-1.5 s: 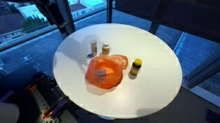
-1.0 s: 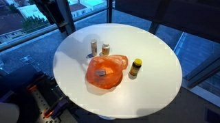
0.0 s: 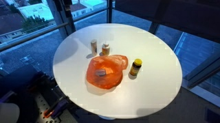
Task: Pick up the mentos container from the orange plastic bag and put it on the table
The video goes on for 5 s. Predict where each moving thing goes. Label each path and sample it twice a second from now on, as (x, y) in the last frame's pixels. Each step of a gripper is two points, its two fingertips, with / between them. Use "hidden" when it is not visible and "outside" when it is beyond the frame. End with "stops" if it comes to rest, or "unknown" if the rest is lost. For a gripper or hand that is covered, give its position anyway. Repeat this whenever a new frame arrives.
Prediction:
gripper: (69, 18)/(60, 12) (83, 26)/(76, 19) (96, 37)/(89, 28) (100, 43)/(94, 33) (101, 44)/(95, 34) (106, 52)/(99, 42) (108, 63)/(102, 52) (109, 73)/(103, 61) (109, 78)/(103, 65) (107, 79)/(101, 67) (103, 82)/(97, 70)

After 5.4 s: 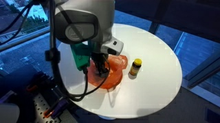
blue mentos container: (101, 73) (102, 66) (102, 56) (96, 51) (91, 46) (85, 42) (79, 39) (75, 39) (76, 41) (80, 45) (83, 47)
gripper: (101, 79)/(98, 71) (104, 68)/(101, 63) (103, 57)/(100, 52) (94, 45)/(90, 41) (89, 43)/(86, 39) (87, 42)/(84, 38) (80, 37)/(75, 34) (75, 38)/(70, 35) (78, 42)/(74, 39) (83, 45)/(78, 43) (86, 48)/(81, 46)

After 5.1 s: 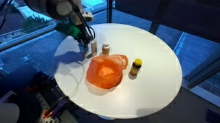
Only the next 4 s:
gripper: (86, 48)/(81, 46) (87, 48)/(83, 46) (88, 48)/(83, 46) (88, 49)/(82, 46) (90, 51)/(80, 47) (88, 47)/(78, 41) (88, 39)/(78, 33) (90, 28)/(81, 22) (88, 13)/(78, 8)

